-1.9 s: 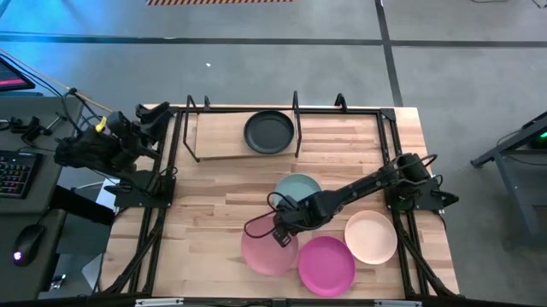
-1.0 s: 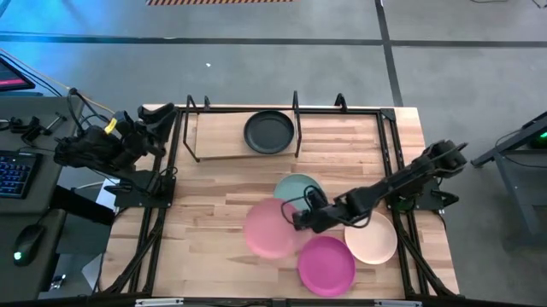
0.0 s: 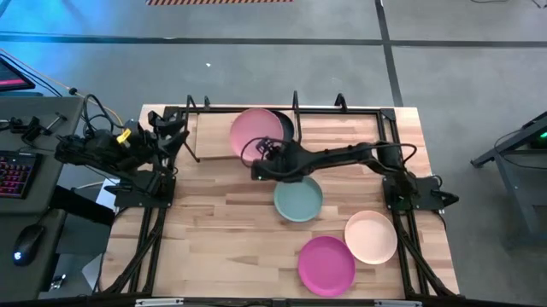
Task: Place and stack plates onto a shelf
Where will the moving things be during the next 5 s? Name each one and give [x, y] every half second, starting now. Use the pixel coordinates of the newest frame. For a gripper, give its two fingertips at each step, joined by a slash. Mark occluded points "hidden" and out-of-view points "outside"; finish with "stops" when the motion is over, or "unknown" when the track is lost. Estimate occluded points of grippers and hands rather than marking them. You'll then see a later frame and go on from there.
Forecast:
light pink plate: [256, 135] [261, 133] [266, 132] stops
robot's left gripper: [187, 121]/[189, 131] [187, 121]/[189, 130] [186, 120]/[188, 129] [186, 121]/[188, 130] [187, 121]/[188, 130] [187, 121]/[188, 130] [195, 132]/[195, 141] [206, 132]/[207, 139] [218, 140]/[220, 147] [220, 144]/[222, 153] [222, 149]/[224, 158]
robot's right gripper: [274, 152]/[274, 152] [281, 145]/[281, 145] [284, 146]/[284, 146] [285, 144]/[286, 145] [281, 138]/[289, 144] [274, 164]/[283, 164] [314, 196]/[321, 191] [307, 203]/[308, 199] [309, 202]/[309, 196] [324, 231]/[323, 224] [330, 241]/[329, 234]

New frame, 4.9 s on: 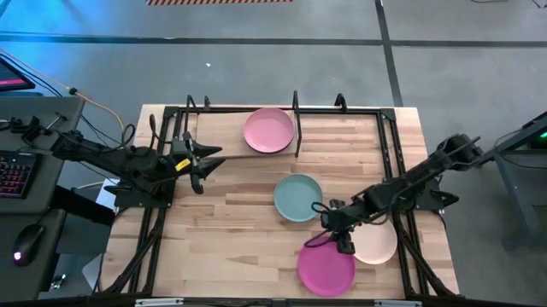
magenta plate: [327, 266] [327, 266] [331, 273] [279, 244] [247, 160] [254, 130] [261, 129] [266, 130] stops
robot's left gripper: [222, 149]/[224, 158] [221, 147]/[224, 156] [214, 136]/[220, 144] [190, 122]/[194, 131] [167, 115]/[168, 123] [168, 115]/[169, 124] [168, 115]/[169, 124] [168, 115]/[169, 124] [168, 115]/[169, 124] [170, 117]/[171, 126] [176, 129]/[175, 138]
robot's right gripper: [329, 242]/[328, 234] [332, 244]/[331, 236] [331, 248]/[331, 247] [298, 229]/[298, 229] [268, 162]/[268, 162] [276, 142]/[276, 142] [285, 136]/[285, 136] [287, 138]/[287, 138] [288, 133]/[292, 136] [275, 138]/[283, 139] [302, 185]/[308, 179]

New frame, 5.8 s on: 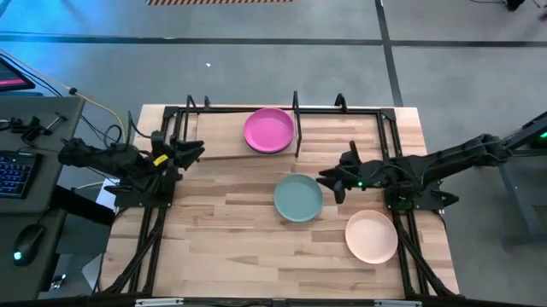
teal plate: [298, 198] [298, 198] [298, 198] [298, 198] [298, 198] [300, 202] [279, 204] [247, 181] [222, 149] [213, 139] [214, 140]
robot's left gripper: [204, 143]/[205, 148] [206, 143]/[208, 151] [206, 143]/[208, 151] [206, 143]/[209, 152] [209, 145]/[212, 154] [210, 146]/[213, 154] [187, 118]/[190, 126] [193, 120]/[197, 127] [182, 111]/[185, 119] stops
robot's right gripper: [316, 180]/[319, 175] [316, 179]/[318, 173] [307, 190]/[309, 184] [314, 193]/[319, 187] [315, 189]/[320, 185] [318, 191]/[320, 190] [304, 187]/[304, 187] [254, 175]/[254, 175] [247, 147]/[247, 147] [236, 141]/[236, 141] [238, 140]/[239, 140]

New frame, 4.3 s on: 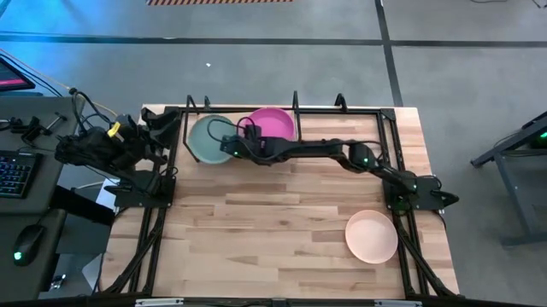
robot's left gripper: [179, 111]/[181, 119] [179, 111]/[181, 119] [179, 111]/[181, 119] [179, 111]/[181, 119] [179, 111]/[181, 119] [179, 111]/[181, 119] [179, 110]/[181, 118] [178, 109]/[181, 116] [190, 123]/[192, 133] [212, 146]/[212, 155] [240, 147]/[241, 155]
robot's right gripper: [238, 142]/[238, 142] [238, 142]/[238, 142] [238, 136]/[242, 137] [229, 132]/[235, 131] [219, 173]/[219, 173] [225, 170]/[225, 170] [227, 159]/[227, 159] [229, 151]/[229, 151] [261, 168]/[261, 168] [298, 181]/[298, 181] [315, 188]/[315, 188]

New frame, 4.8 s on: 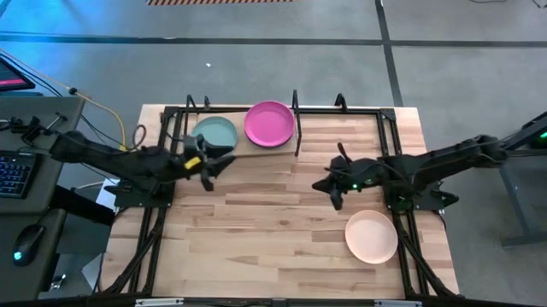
cream plate: [371, 237] [371, 237] [365, 235] [331, 224] [283, 209] [282, 207] [279, 206] [277, 206] [270, 192] [259, 169] [248, 146]
robot's left gripper: [233, 147]/[235, 155] [239, 144]/[241, 152] [237, 143]/[239, 151] [237, 143]/[239, 151] [238, 160]/[241, 168] [248, 192]/[254, 196] [256, 193]/[263, 196] [260, 200]/[261, 200] [240, 162]/[240, 162] [212, 131]/[212, 131] [222, 144]/[222, 144]
robot's right gripper: [312, 187]/[312, 187] [323, 208]/[323, 208] [359, 225]/[359, 225] [306, 217]/[306, 217] [286, 200]/[286, 200] [331, 194]/[331, 194] [329, 195]/[329, 195] [328, 193]/[328, 193] [328, 190]/[328, 190] [327, 187]/[327, 187] [306, 185]/[306, 185]

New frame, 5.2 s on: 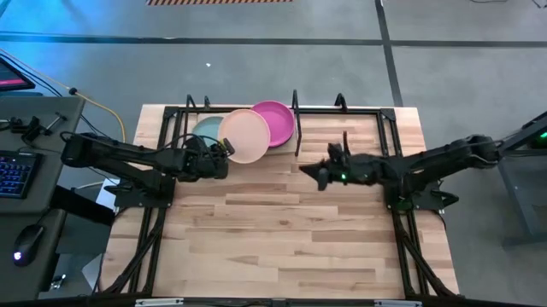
cream plate: [244, 136] [247, 139] [249, 142] [250, 143] [248, 135] [241, 128] [226, 127] [221, 130] stops
robot's left gripper: [222, 145]/[222, 145] [227, 147]/[227, 147] [228, 146]/[228, 146] [228, 147]/[229, 146] [214, 133]/[217, 133] [194, 117]/[195, 117] [191, 111]/[192, 112] stops
robot's right gripper: [299, 169]/[299, 169] [273, 145]/[281, 142] [259, 143]/[267, 140] [262, 146]/[263, 145] [271, 131]/[272, 131] [265, 132]/[266, 132] [239, 129]/[239, 129] [234, 137]/[235, 137] [239, 131]/[240, 131] [233, 130]/[233, 130] [230, 132]/[231, 132]

